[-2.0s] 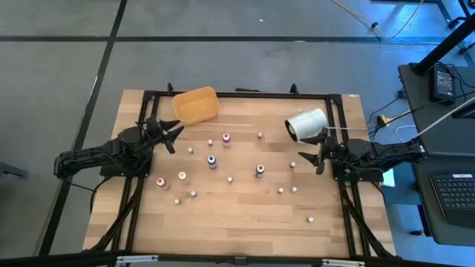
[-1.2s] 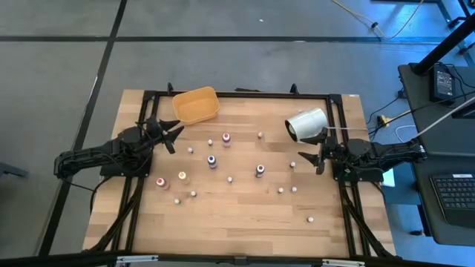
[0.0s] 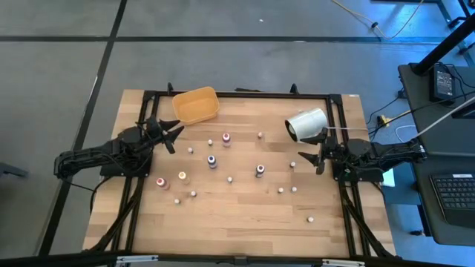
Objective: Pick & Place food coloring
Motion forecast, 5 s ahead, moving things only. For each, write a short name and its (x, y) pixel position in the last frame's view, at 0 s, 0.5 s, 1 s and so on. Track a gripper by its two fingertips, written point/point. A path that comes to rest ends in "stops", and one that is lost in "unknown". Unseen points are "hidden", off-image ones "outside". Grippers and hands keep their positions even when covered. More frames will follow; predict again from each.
robot's left gripper: (181, 122)/(184, 127) (180, 119)/(183, 123) (187, 119)/(188, 124) (228, 124)/(229, 132) (238, 124)/(240, 131) (237, 123)/(239, 131) (237, 130)/(237, 139) (237, 130)/(237, 139) (235, 126)/(237, 139) (229, 128)/(233, 138) (229, 132)/(232, 142)

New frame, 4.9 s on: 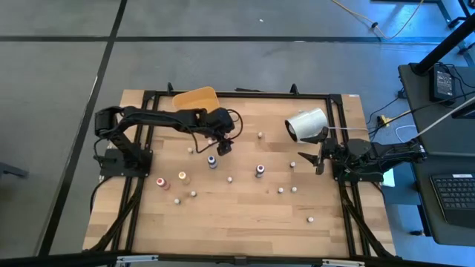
pink food coloring bottle: (226, 140) (226, 140) (226, 139) (226, 139) hidden hidden hidden hidden hidden hidden (181, 105)
robot's left gripper: (229, 133)/(233, 143) (226, 133)/(229, 143) (225, 131)/(228, 139) (226, 133)/(227, 137) (219, 114)/(222, 118) (191, 95)/(196, 97) (179, 97)/(184, 99) (177, 100)/(182, 100) (176, 99)/(182, 100) (176, 99)/(183, 100) (177, 89)/(183, 90)

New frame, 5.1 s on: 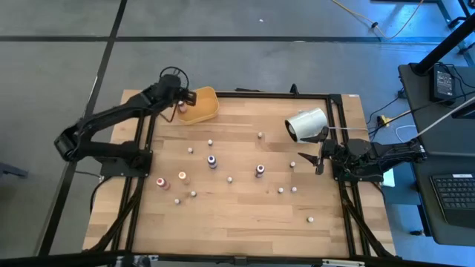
blue food coloring bottle: (212, 162) (212, 162) hidden hidden hidden hidden (212, 162) (213, 162) (214, 126) hidden hidden
robot's left gripper: (183, 88)/(189, 90) (221, 142)/(222, 150) (229, 157)/(228, 166) (228, 153)/(228, 166) (215, 150)/(218, 161) (212, 152)/(216, 163) (211, 154)/(214, 164) (213, 156)/(214, 161) (213, 122)/(217, 126) (194, 97)/(200, 99) (189, 98)/(194, 98)

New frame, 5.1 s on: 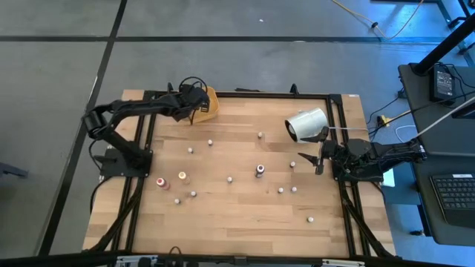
robot's left gripper: (188, 98)/(194, 99) (187, 99)/(192, 100) (186, 99)/(192, 99) (185, 93)/(194, 94) (220, 118)/(225, 125) (218, 135)/(221, 143) (210, 137)/(214, 145) stops

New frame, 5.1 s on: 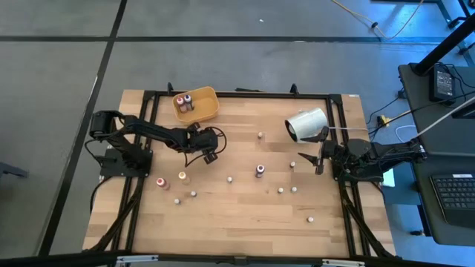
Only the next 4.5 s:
robot's left gripper: (209, 138)/(212, 143) (215, 139)/(216, 142) (223, 114)/(224, 116) (209, 101)/(212, 102) (203, 108)/(205, 108) (203, 112)/(206, 112) (202, 112)/(207, 113) (204, 108)/(209, 109) (233, 121)/(236, 125) (243, 132)/(245, 138)

